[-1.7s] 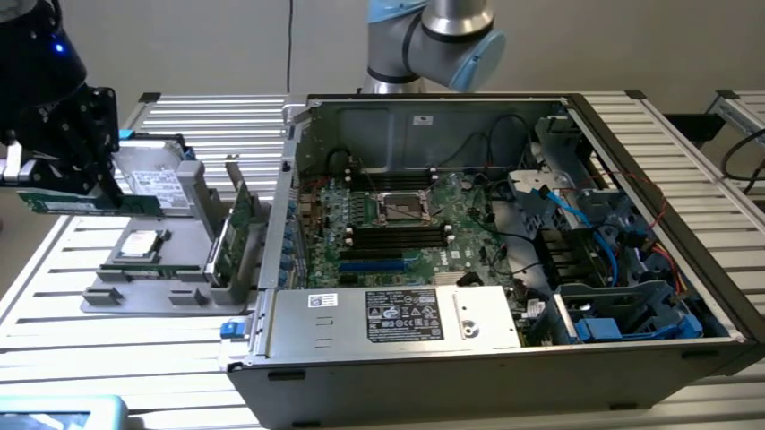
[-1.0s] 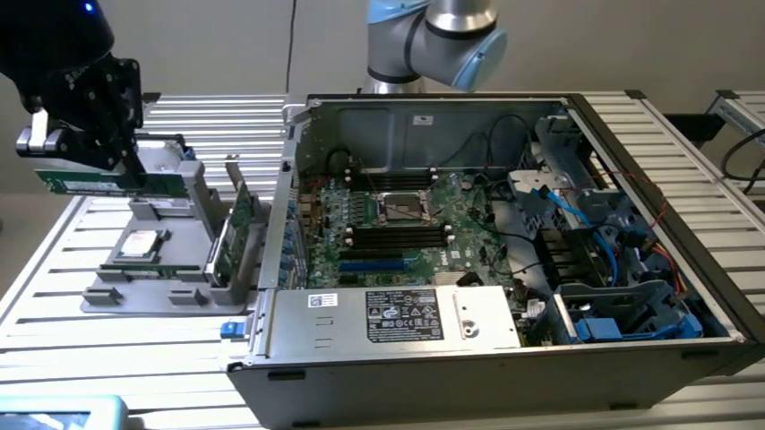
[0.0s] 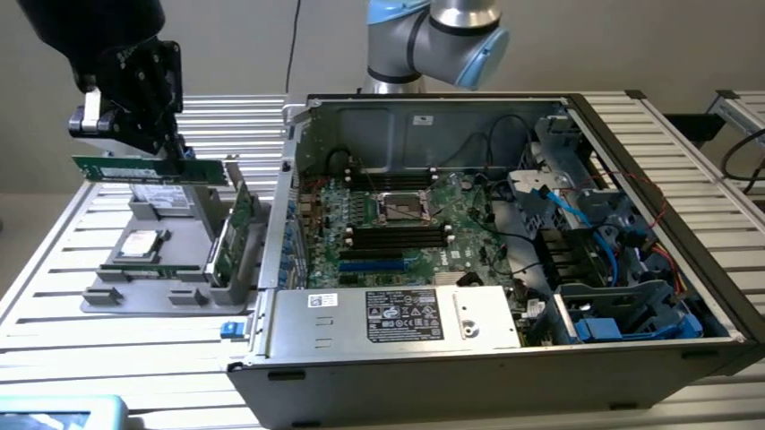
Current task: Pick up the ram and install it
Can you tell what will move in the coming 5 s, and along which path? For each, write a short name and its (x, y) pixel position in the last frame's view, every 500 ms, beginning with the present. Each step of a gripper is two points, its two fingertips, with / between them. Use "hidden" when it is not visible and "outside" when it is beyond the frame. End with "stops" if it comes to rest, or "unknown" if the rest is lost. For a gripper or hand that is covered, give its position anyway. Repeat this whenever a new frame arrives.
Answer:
green RAM stick: (149, 170) (165, 170) (181, 169) (198, 167) (216, 165) (238, 161) (263, 159) (286, 158) (308, 156) (332, 151) (354, 145)
gripper: (173, 170)/(172, 173) (189, 169)/(187, 172) (205, 169)/(204, 172) (223, 167)/(221, 170) (242, 164)/(241, 167) (262, 161)/(261, 164) (286, 159)/(285, 162) (311, 158)/(311, 161) (337, 157)/(336, 159) (357, 151)/(357, 154) (374, 145)/(374, 148)

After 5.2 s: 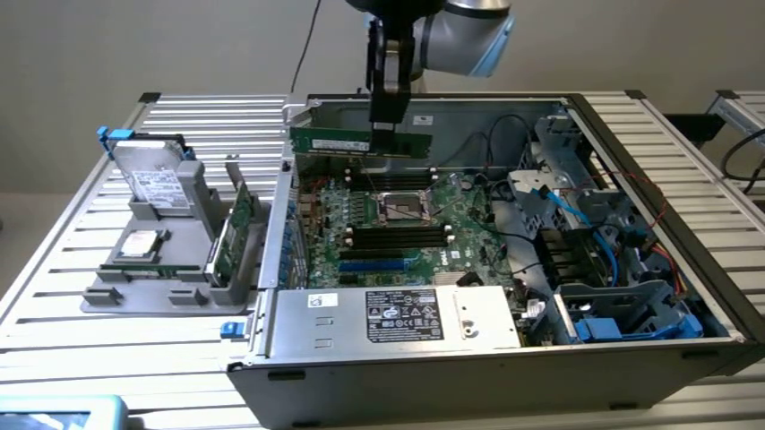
green RAM stick: (361, 142) (378, 137) (391, 131) (402, 124) (410, 118) (411, 115) (410, 115) (410, 116) stops
gripper: (381, 143)/(381, 146) (398, 137)/(398, 140) (412, 131)/(412, 133) (422, 123)/(422, 125) (427, 117)/(428, 119) (428, 113)/(428, 115) (427, 113)/(427, 115) (427, 114)/(427, 116) stops

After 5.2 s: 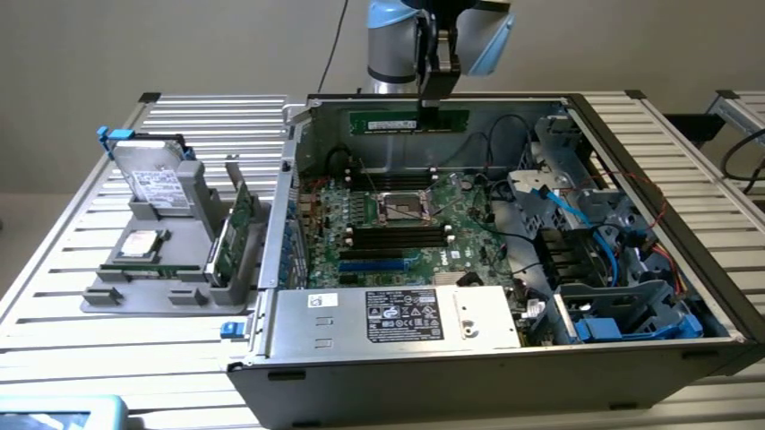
green RAM stick: (409, 122) (408, 123) (408, 125) (406, 131) (405, 136) (404, 140) (404, 143) (404, 149) (404, 153) (403, 156) (403, 159)
gripper: (426, 120)/(426, 122) (426, 121)/(426, 123) (425, 124)/(425, 126) (423, 129)/(423, 131) (421, 134)/(421, 136) (420, 138)/(420, 140) (420, 143)/(420, 145) (419, 147)/(419, 149) (419, 152)/(419, 154) (419, 155)/(419, 157) (418, 158)/(419, 160)

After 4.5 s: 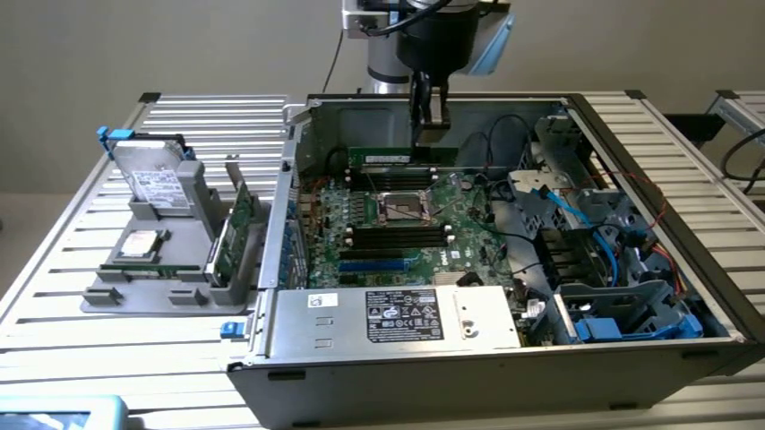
green RAM stick: (403, 156) (403, 159) (403, 162) (402, 164) (402, 166) (402, 170) (402, 173) (402, 177) (402, 182) (403, 186) (404, 191)
gripper: (419, 155)/(419, 157) (418, 158)/(419, 160) (418, 162)/(418, 164) (418, 164)/(418, 166) (418, 165)/(418, 167) (418, 167)/(418, 169) (417, 172)/(417, 174) (417, 177)/(417, 179) (417, 181)/(418, 183) (418, 186)/(418, 188) (419, 190)/(419, 192)

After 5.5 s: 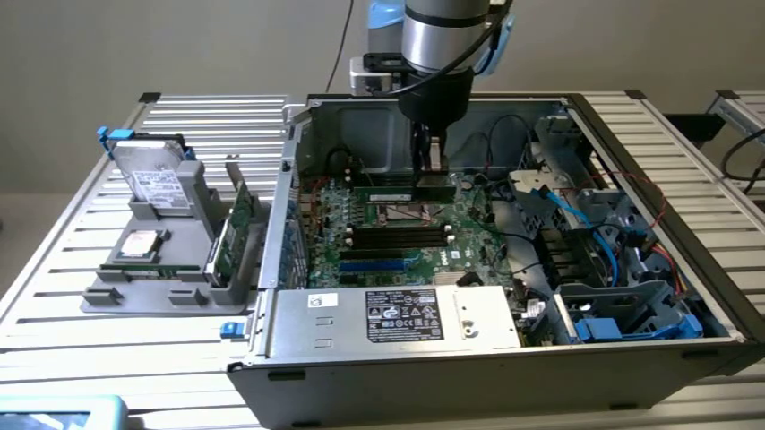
green RAM stick: (404, 195) (404, 197) (404, 200) (404, 204) (404, 208) (404, 212) (404, 215) stops
gripper: (419, 194)/(420, 196) (419, 195)/(420, 197) (419, 199)/(419, 201) (418, 203)/(419, 205) (418, 208)/(418, 210) (418, 211)/(418, 213) stops

